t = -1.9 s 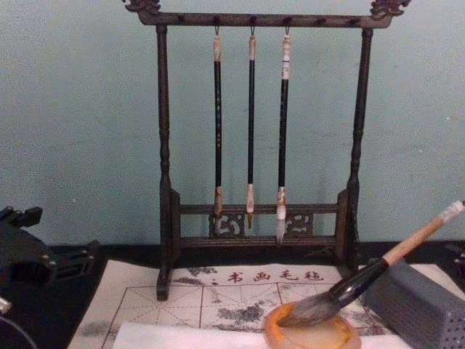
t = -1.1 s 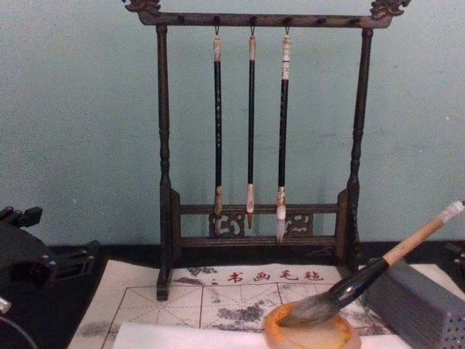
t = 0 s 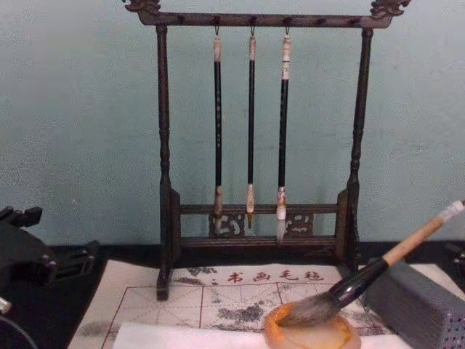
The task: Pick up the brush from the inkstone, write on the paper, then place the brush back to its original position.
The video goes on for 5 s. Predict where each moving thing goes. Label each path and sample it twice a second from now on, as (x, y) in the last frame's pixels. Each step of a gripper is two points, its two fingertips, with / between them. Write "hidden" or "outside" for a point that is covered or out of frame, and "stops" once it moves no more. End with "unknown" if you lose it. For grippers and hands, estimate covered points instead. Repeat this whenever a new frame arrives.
right gripper: (446, 247)/(459, 273) (445, 246)/(459, 272) (442, 241)/(464, 268) (434, 231)/(464, 254) (426, 221)/(464, 240) (414, 216)/(455, 233) (401, 213)/(444, 229) (388, 209)/(432, 224) (384, 212)/(426, 225) (386, 212)/(427, 225) (387, 209)/(429, 222)

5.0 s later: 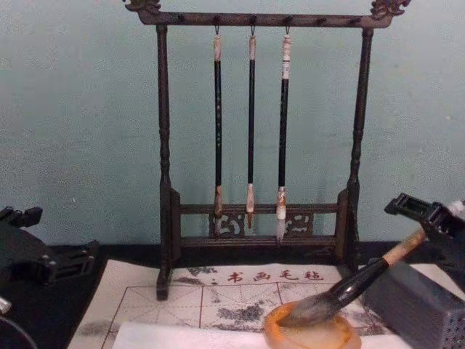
large calligraphy brush with wooden handle: (369, 272) (369, 272) (369, 272) (369, 271) (370, 270) (371, 262) (375, 231) (385, 205) (397, 189) (419, 202) (402, 217)
right gripper: (387, 209)/(429, 222) (386, 209)/(426, 221) (390, 214)/(424, 223) (395, 219)/(417, 225) (400, 223)/(408, 225) (397, 211)/(406, 213) (395, 173)/(403, 175) (396, 138)/(402, 141) (402, 116)/(405, 122) (424, 121)/(422, 128) (407, 133)/(403, 140)

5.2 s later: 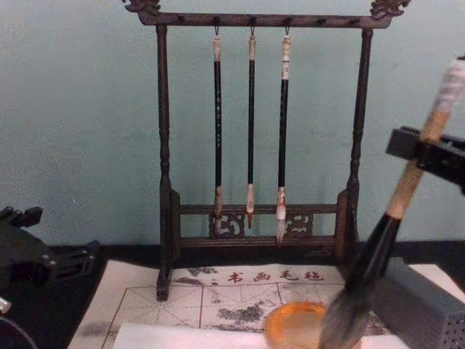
large calligraphy brush with wooden handle: (391, 222) (339, 233) (304, 251) (276, 271) (259, 293) (256, 307) (258, 316) (260, 326) (270, 329) (288, 324) (306, 301)
right gripper: (395, 138)/(391, 145) (344, 144)/(336, 151) (306, 159)/(299, 168) (277, 177)/(268, 187) (260, 197)/(251, 208) (255, 211)/(247, 222) (256, 220)/(248, 232) (257, 230)/(249, 242) (266, 234)/(259, 247) (282, 231)/(275, 243) (301, 209)/(294, 220)

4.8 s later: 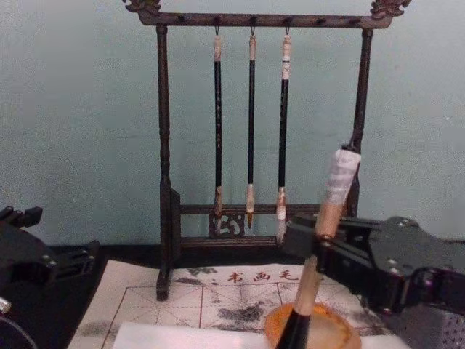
large calligraphy brush with wooden handle: (299, 320) (315, 273) (335, 220) (354, 191) (361, 211) (368, 230) (368, 241) (367, 250) (366, 258) (366, 262) (368, 265)
right gripper: (292, 227)/(286, 238) (314, 183)/(307, 193) (341, 136)/(337, 143) (365, 116)/(367, 121) (374, 143)/(379, 147) (383, 171)/(390, 174) (386, 184)/(395, 186) (389, 194)/(397, 196) (391, 202)/(400, 205) (391, 208)/(400, 210) (393, 211)/(402, 214)

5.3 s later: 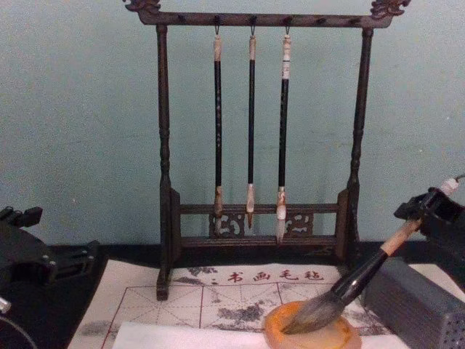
large calligraphy brush with wooden handle: (369, 265) (368, 267) (369, 268) (371, 273) (372, 277) stops
right gripper: (396, 212)/(405, 214) (395, 214)/(404, 216) (392, 211)/(412, 215) (387, 205)/(417, 212) (383, 199)/(422, 209) (392, 203)/(440, 216) (409, 212)/(464, 229) (407, 235)/(464, 262) (398, 263)/(464, 302) (399, 268)/(464, 311) (399, 270)/(464, 314)

